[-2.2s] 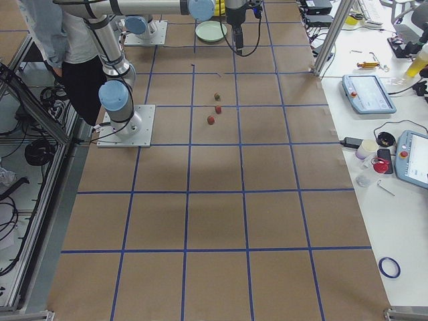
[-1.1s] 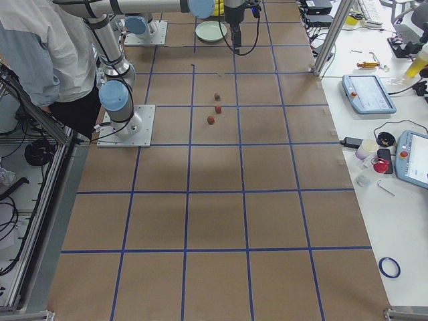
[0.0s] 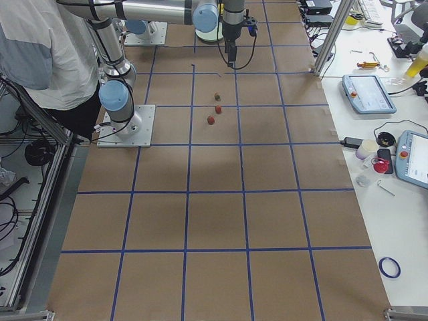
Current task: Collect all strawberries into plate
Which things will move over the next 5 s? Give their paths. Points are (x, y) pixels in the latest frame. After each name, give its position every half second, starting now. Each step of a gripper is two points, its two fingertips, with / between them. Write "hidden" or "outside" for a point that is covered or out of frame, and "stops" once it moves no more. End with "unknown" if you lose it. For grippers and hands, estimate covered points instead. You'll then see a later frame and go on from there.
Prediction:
red strawberry: (211, 120) (211, 120) (211, 120) (211, 120) (213, 103) (215, 84) (217, 66) (217, 65) (216, 65) (215, 65) hidden
robot's right gripper: (223, 70)/(226, 83) (213, 99)/(217, 113) (209, 109)/(213, 123) (209, 114)/(212, 124) (216, 115)/(217, 119) (223, 82)/(223, 86) (218, 64)/(218, 67) (216, 60)/(215, 66) (223, 60)/(224, 71) (225, 87)/(227, 98) (216, 102)/(217, 115)

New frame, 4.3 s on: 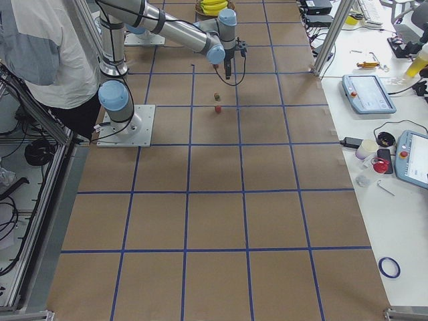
red strawberry: (218, 110) (218, 110) (218, 110) (219, 110) (220, 109) (221, 92) (221, 68) (218, 62) (217, 58) hidden hidden
robot's right gripper: (226, 73)/(228, 84) (219, 99)/(221, 112) (215, 104)/(216, 116) (215, 105)/(216, 115) (216, 108)/(217, 114) (226, 95)/(226, 99) (219, 63)/(219, 67) (218, 52)/(217, 56) (215, 55)/(214, 59) (217, 46)/(216, 54) (218, 59)/(219, 70)

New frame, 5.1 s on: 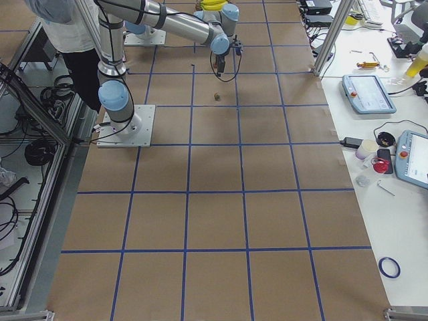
dark greenish strawberry: (217, 97) (217, 97) (217, 97) (217, 97) (219, 94) (225, 81) (224, 69) (223, 62) stops
robot's right gripper: (217, 65)/(218, 75) (215, 84)/(217, 96) (213, 89)/(216, 100) (214, 92)/(215, 100) (217, 93)/(218, 97) (224, 77)/(225, 81) (221, 61)/(221, 65) (223, 60)/(222, 64) (226, 54)/(225, 63) (232, 64)/(232, 76) (230, 72)/(233, 85)

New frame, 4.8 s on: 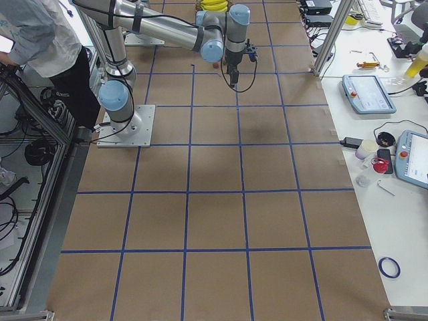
robot's left gripper: outside outside/(228, 0) outside/(228, 0) outside/(228, 0) outside/(228, 0) outside/(228, 0) (226, 5)/(227, 14) (230, 26)/(231, 34) (231, 45)/(232, 52) (228, 58)/(228, 65) (227, 59)/(227, 65)
robot's right gripper: (229, 74)/(232, 86) (230, 53)/(234, 66) (240, 38)/(243, 51) (236, 38)/(238, 51) (239, 38)/(239, 52) (240, 38)/(241, 51) (239, 40)/(240, 53) (238, 42)/(238, 55) stops

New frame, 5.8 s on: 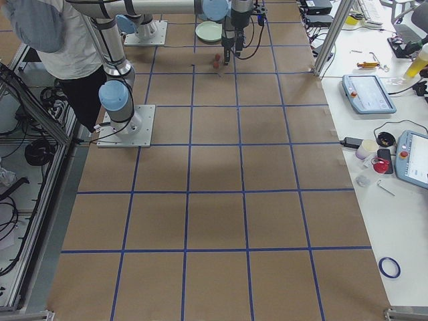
red strawberry: (217, 58) (217, 58) (217, 58) (217, 58) (217, 58) (217, 58) (217, 58) (217, 58) (218, 57) (219, 55) (219, 46)
dark greenish strawberry: (224, 62) (226, 50) (227, 38) (218, 35) hidden hidden hidden hidden hidden hidden hidden
robot's left gripper: (226, 60)/(226, 64) (233, 47)/(233, 51) (224, 32)/(224, 36) (217, 30)/(216, 33) (219, 29)/(219, 36) (220, 38)/(223, 46) (218, 46)/(222, 55) (220, 52)/(223, 59) (217, 55)/(219, 61) (219, 55)/(221, 59) (222, 41)/(223, 46)

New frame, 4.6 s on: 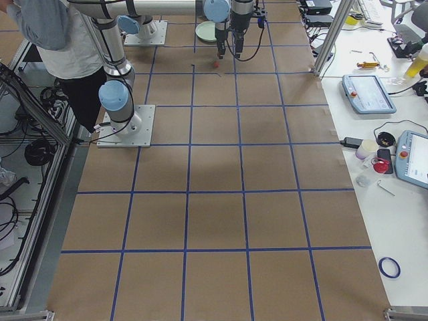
red strawberry: (215, 65) (215, 65) (215, 65) (215, 65) (215, 65) (215, 65) (215, 65) (215, 65) (215, 63) (216, 59) (220, 42)
red strawberry: (219, 55) (219, 45) (219, 35) hidden hidden hidden hidden hidden hidden hidden hidden
robot's left gripper: (220, 54)/(221, 58) (223, 40)/(223, 44) (222, 29)/(223, 33) (219, 27)/(219, 34) (218, 30)/(221, 38) (216, 46)/(220, 54) (218, 57)/(222, 64) (217, 61)/(220, 68) (214, 65)/(216, 68) (221, 56)/(223, 59) (225, 38)/(226, 41)

